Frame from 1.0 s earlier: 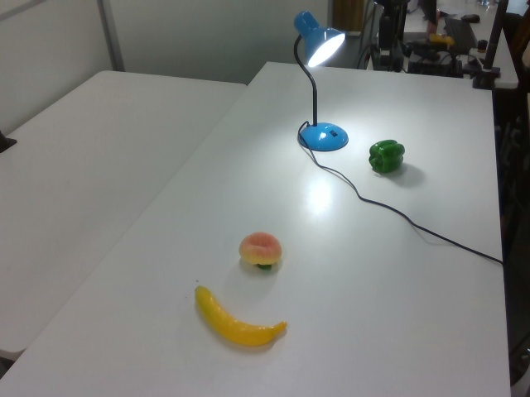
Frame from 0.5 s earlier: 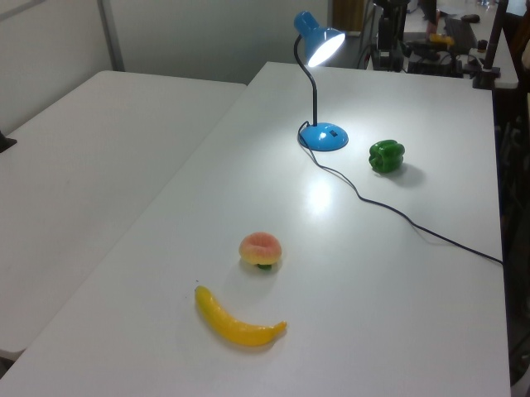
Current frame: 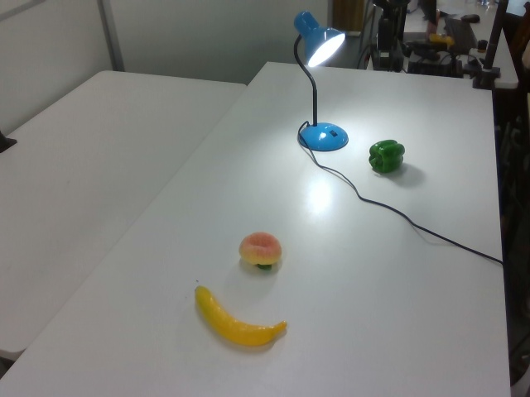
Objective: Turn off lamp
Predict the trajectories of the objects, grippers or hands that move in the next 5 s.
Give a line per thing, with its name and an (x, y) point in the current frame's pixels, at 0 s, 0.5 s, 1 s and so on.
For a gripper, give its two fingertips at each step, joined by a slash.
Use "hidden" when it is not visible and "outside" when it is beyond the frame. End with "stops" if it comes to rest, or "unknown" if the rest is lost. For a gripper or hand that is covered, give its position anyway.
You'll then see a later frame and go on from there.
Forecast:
gripper: (393, 51)/(387, 68) (389, 65)/(389, 66) (390, 77)/(390, 77) (377, 105)/(377, 105) (363, 131)/(363, 131) (347, 136)/(346, 136) (336, 131)/(336, 131) (334, 133)/(334, 134) (334, 134)/(334, 134) (346, 144)/(346, 145) (354, 137)/(353, 138)

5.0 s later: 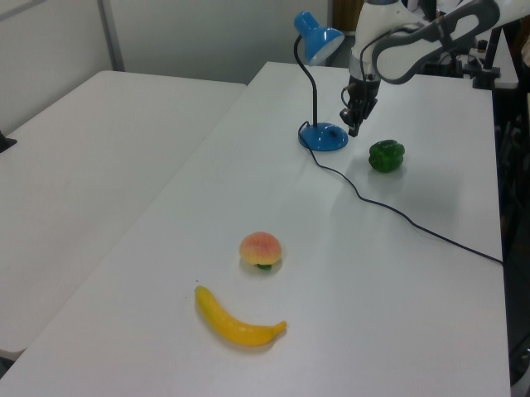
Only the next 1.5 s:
gripper: (354, 137)/(353, 137) (353, 120)/(353, 120) (370, 89)/(369, 89) (390, 72)/(388, 78)

